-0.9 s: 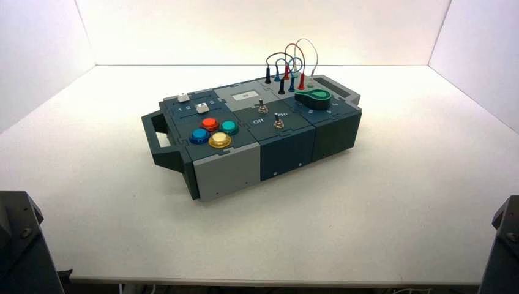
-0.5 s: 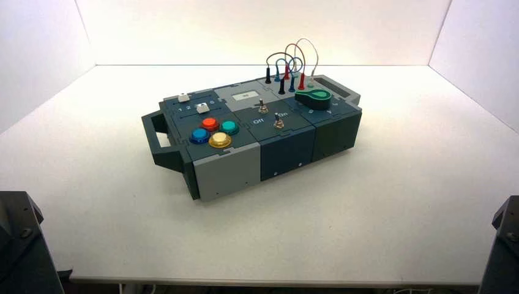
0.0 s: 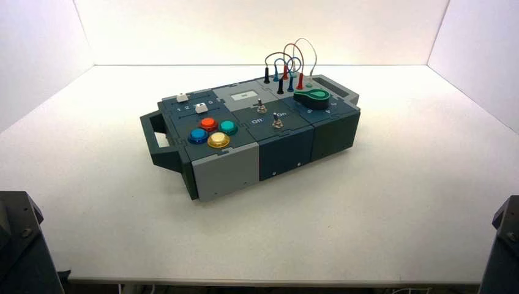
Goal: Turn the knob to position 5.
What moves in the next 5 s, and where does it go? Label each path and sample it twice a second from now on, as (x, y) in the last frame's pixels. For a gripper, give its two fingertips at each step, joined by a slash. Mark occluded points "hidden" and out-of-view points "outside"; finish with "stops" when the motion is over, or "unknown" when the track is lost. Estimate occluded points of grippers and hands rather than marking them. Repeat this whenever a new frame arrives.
robot's right gripper: outside (334, 53)/(335, 53) (301, 70)/(301, 70) (306, 83)/(307, 83) (300, 77)/(301, 77) (298, 89)/(298, 89) (296, 92)/(297, 92) (295, 96)/(295, 96) (296, 99)/(296, 99) stops

